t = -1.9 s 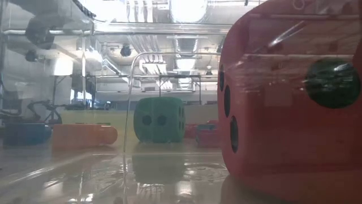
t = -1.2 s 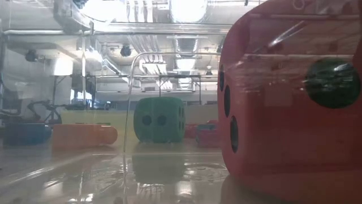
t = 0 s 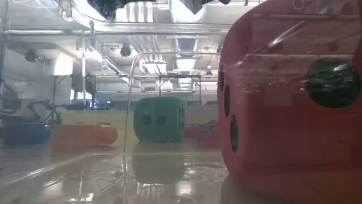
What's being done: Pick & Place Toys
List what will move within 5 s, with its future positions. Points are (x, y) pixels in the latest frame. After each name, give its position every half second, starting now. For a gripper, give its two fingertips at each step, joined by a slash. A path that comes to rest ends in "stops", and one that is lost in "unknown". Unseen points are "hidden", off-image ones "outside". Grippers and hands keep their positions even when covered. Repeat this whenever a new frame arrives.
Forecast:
robot gripper: (194, 13)/(197, 11) (193, 13)/(197, 12) (192, 14)/(196, 13) (179, 20)/(196, 16) (135, 58)/(184, 29) (122, 97)/(95, 85) (132, 112)/(93, 108) (127, 116)/(96, 112) (127, 120)/(117, 112) (129, 129)/(123, 124) (125, 131)/(118, 129)

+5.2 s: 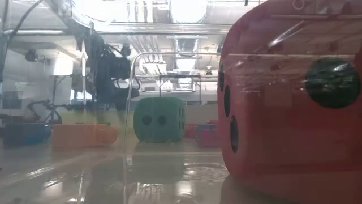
red toy block: (84, 130) (84, 130) (84, 130) (84, 130) (84, 129) (84, 128) (87, 121) (92, 110) hidden hidden hidden
robot gripper: (122, 131)/(114, 130) (123, 129)/(113, 128) (89, 106)/(100, 102) (74, 108)/(93, 107) (74, 117)/(91, 116) (75, 127)/(91, 126) (78, 124)/(91, 123) (82, 114)/(93, 111) outside outside outside

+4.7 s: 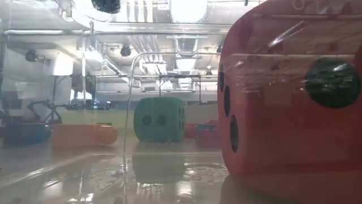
robot gripper: outside outside outside outside outside outside outside outside (205, 92)/(218, 90) (210, 107)/(223, 105) (211, 109)/(224, 108)

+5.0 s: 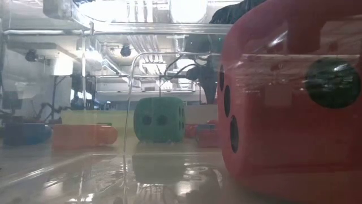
robot gripper: (211, 109)/(224, 108) (211, 110)/(229, 108) (208, 106)/(232, 105) (211, 89)/(236, 88) (218, 87)/(242, 86) (226, 98)/(249, 96) (230, 105)/(251, 103) (231, 94)/(249, 92) (238, 79)/(252, 79) (246, 65)/(257, 65) (269, 62)/(280, 62)

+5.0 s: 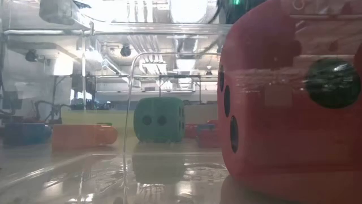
robot gripper: (269, 62)/(280, 62) (288, 74)/(300, 74) (299, 87)/(310, 87) (303, 102)/(317, 102) (303, 108)/(325, 108) (297, 79)/(322, 79) (279, 65)/(305, 65) (244, 77)/(270, 77) (231, 100)/(256, 100) (238, 114)/(261, 114) (240, 116)/(263, 116)

